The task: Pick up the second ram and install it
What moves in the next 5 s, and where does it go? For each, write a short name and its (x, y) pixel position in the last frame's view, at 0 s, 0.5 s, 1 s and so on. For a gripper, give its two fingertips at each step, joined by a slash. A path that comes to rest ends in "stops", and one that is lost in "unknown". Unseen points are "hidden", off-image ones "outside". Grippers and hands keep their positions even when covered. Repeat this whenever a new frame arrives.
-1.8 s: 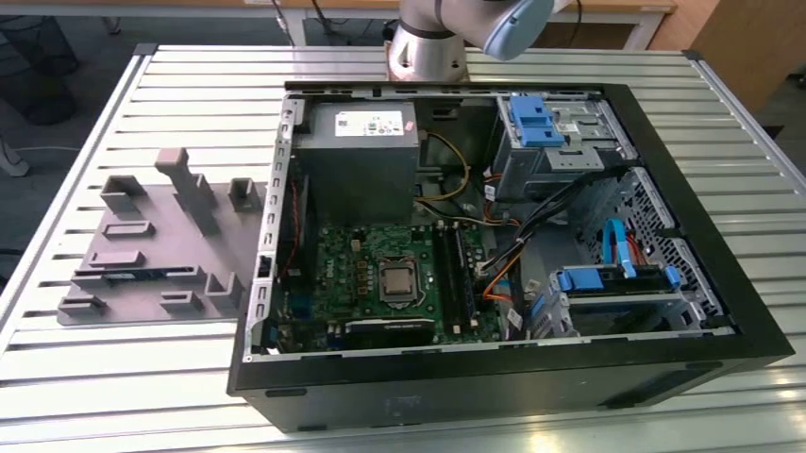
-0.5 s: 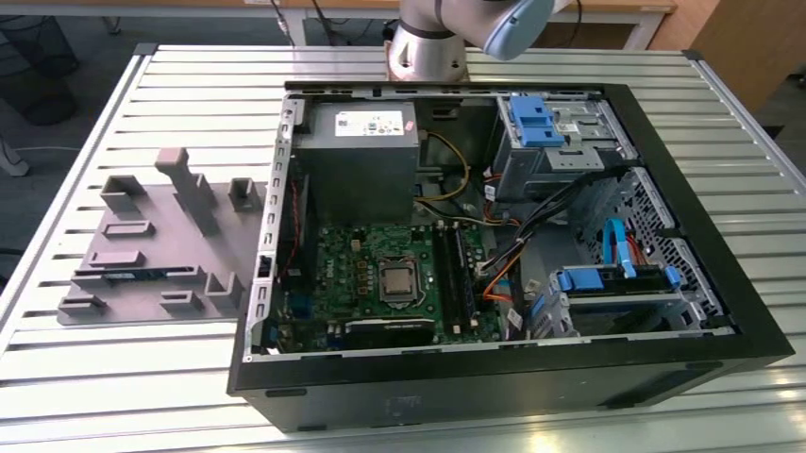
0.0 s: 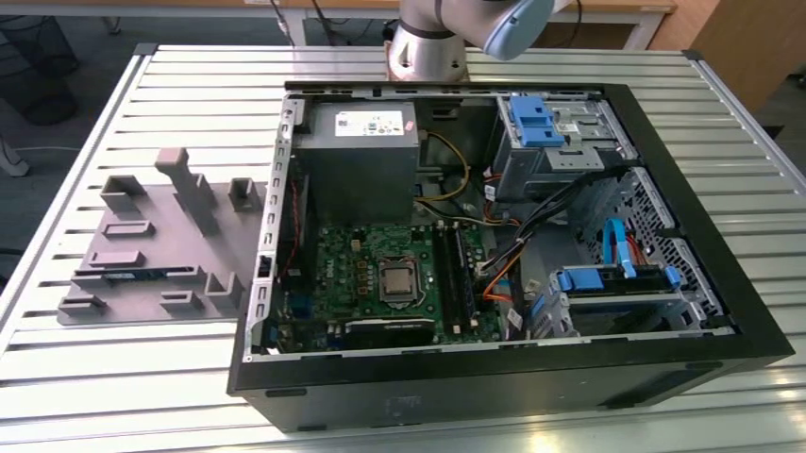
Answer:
gripper: outside outside outside outside outside outside outside outside (3, 129)/outside (9, 136)/outside (10, 136)/outside

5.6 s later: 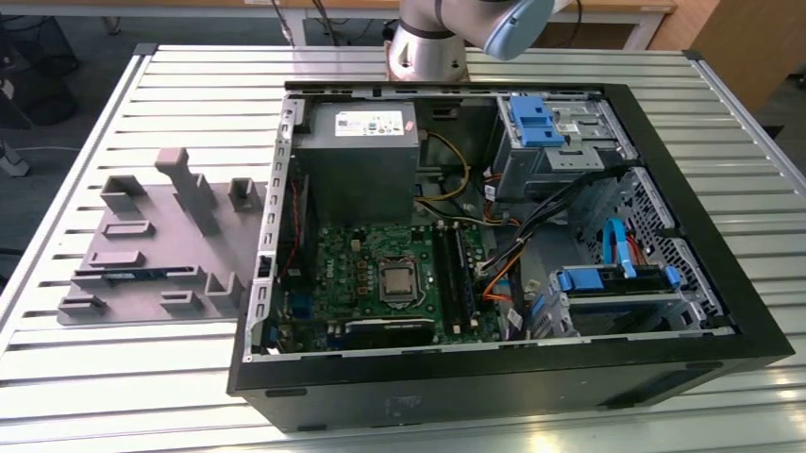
gripper: (13, 135)/outside (24, 136)/outside (30, 144)/(7, 174) (36, 150)/(14, 180) (37, 151)/(15, 181) (43, 157)/(21, 187) (49, 164)/(28, 193) (53, 169)/(33, 198) (57, 174)/(39, 203) (63, 180)/(45, 209) (68, 185)/(50, 214)

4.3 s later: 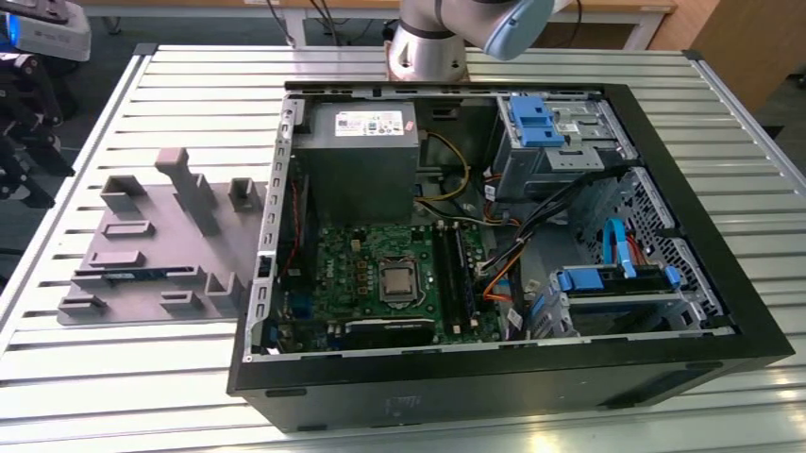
gripper: (61, 178)/(42, 207) (66, 183)/(48, 212) (71, 188)/(54, 217) (75, 193)/(58, 221) (78, 196)/(62, 225) (81, 199)/(65, 227) (84, 202)/(68, 230) (87, 206)/(71, 234) (92, 210)/(76, 238) (97, 215)/(83, 243) (103, 220)/(89, 247)

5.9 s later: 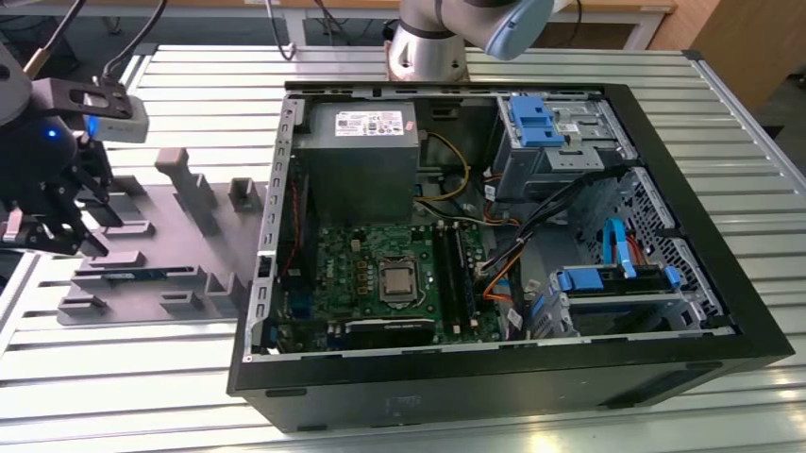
gripper: (110, 228)/(97, 255) (114, 232)/(101, 259) (118, 236)/(105, 263) (121, 240)/(109, 267) (124, 245)/(112, 271) (125, 247)/(112, 273) (127, 247)/(115, 273) (131, 248)/(119, 274) (131, 249)/(120, 275) (135, 253)/(124, 279) (138, 257)/(128, 283)

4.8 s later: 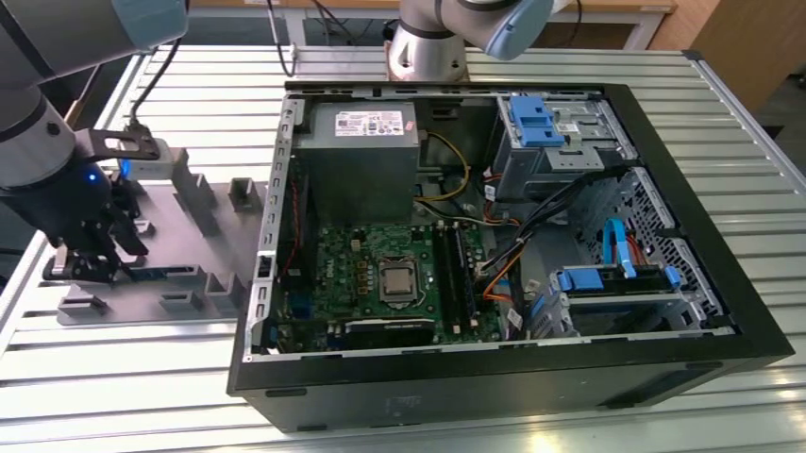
gripper: (137, 256)/(127, 281) (140, 259)/(131, 285) (142, 261)/(132, 286) (142, 261)/(132, 286) (140, 262)/(130, 288) (140, 263)/(130, 288) (139, 266)/(131, 286) stops

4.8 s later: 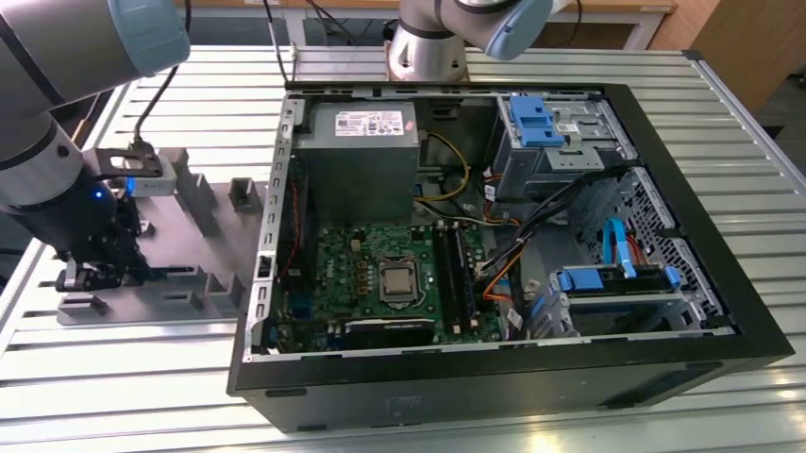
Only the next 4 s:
RAM stick: (136, 274) (136, 274) (136, 274) (136, 274) (136, 274) (136, 273) (132, 270) (129, 266) (125, 262)
gripper: (139, 272)/(134, 285) (139, 272)/(134, 285) (138, 274)/(134, 283) (137, 277)/(136, 280) (137, 277)/(136, 280) (136, 276)/(135, 279) (133, 274)/(132, 277) (129, 270)/(128, 273) (124, 265)/(123, 268)

